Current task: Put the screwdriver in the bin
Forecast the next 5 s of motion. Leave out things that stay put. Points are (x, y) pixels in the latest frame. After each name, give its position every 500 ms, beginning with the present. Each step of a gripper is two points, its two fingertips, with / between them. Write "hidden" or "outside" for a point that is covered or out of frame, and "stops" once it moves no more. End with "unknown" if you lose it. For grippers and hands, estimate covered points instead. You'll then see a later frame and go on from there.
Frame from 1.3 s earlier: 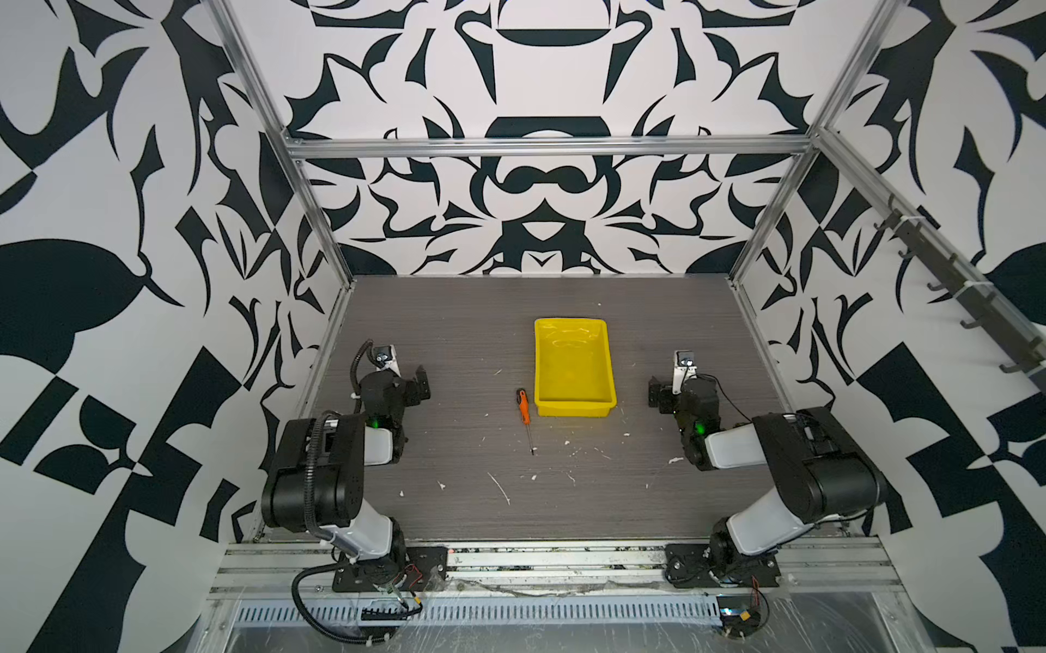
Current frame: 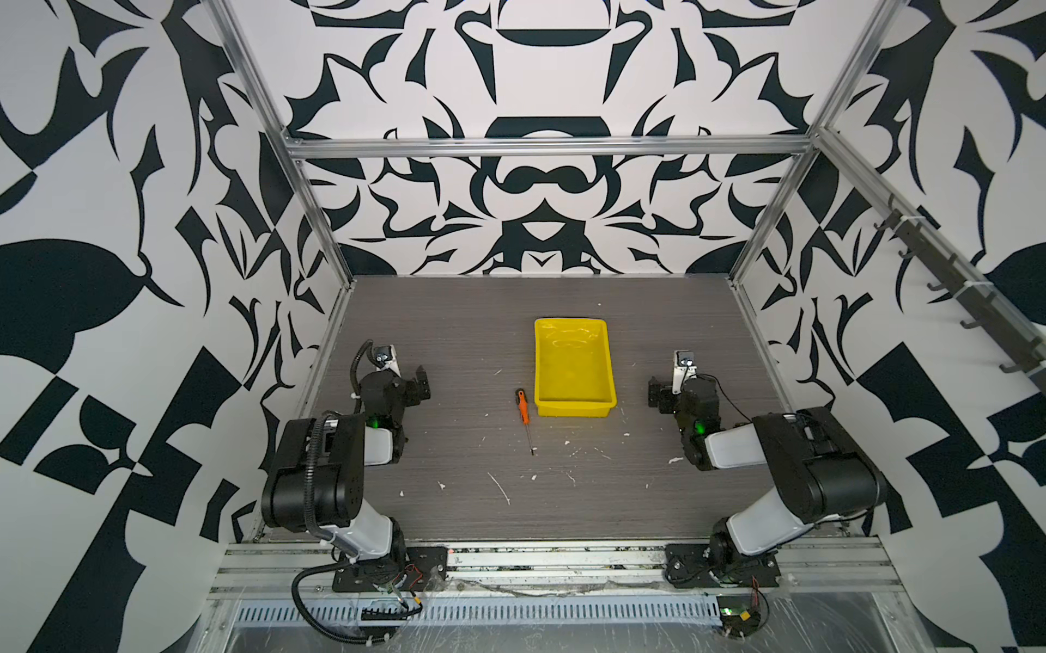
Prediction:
orange-handled screwdriver: (525, 415) (525, 415) (525, 415) (525, 415) (525, 415) (525, 415) (525, 415) (526, 415) (521, 416) (549, 392) (576, 367)
left gripper: (389, 366)/(420, 366) (380, 348)/(414, 348) (375, 335)/(409, 338) (384, 347)/(412, 361) (418, 360)/(440, 377) (472, 374)/(489, 386) (515, 387)/(529, 393) (517, 403)/(533, 402) (517, 406)/(525, 405) (542, 382)/(551, 380) (568, 358)/(578, 356)
right gripper: (652, 377)/(683, 377) (661, 365)/(694, 366) (669, 362)/(701, 361) (670, 395)/(692, 381) (667, 411)/(684, 391) (661, 412)/(677, 392) stops

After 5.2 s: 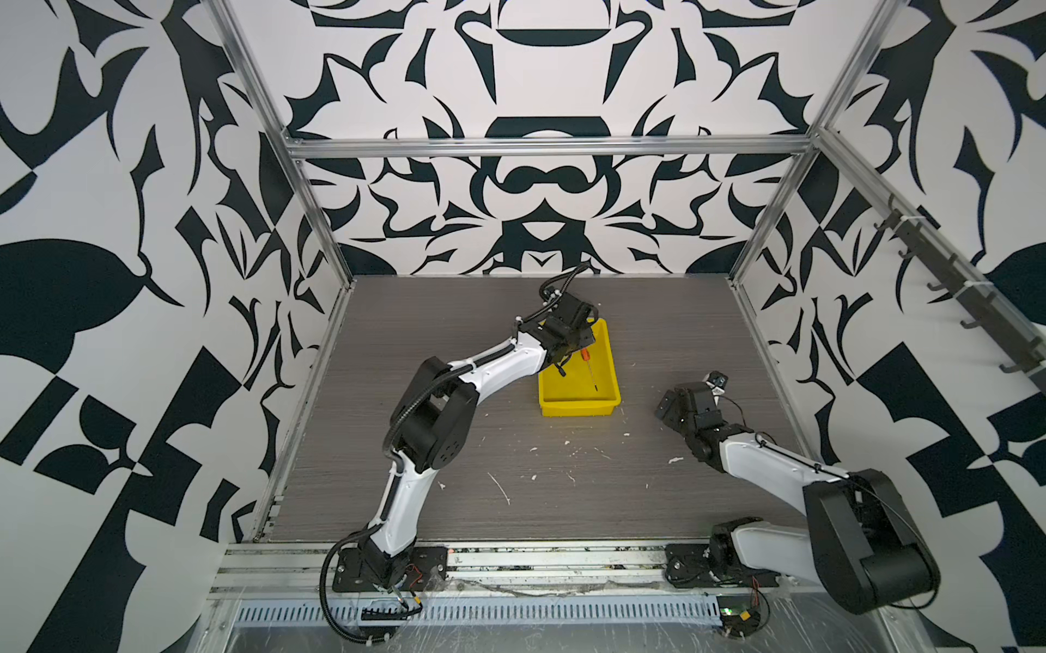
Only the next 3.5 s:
left gripper: (579, 348)/(588, 346) (573, 355)/(587, 352) (522, 352)/(544, 352) (445, 368)/(467, 377) (435, 396)/(456, 407) (439, 391)/(459, 406) (437, 366)/(461, 374) (419, 360)/(450, 360)
right gripper: (657, 411)/(672, 392) (657, 411)/(672, 391) (657, 410)/(672, 390) (657, 405)/(672, 386) (657, 394)/(677, 379) (657, 384)/(685, 379) (660, 377)/(692, 377) (661, 375)/(694, 375)

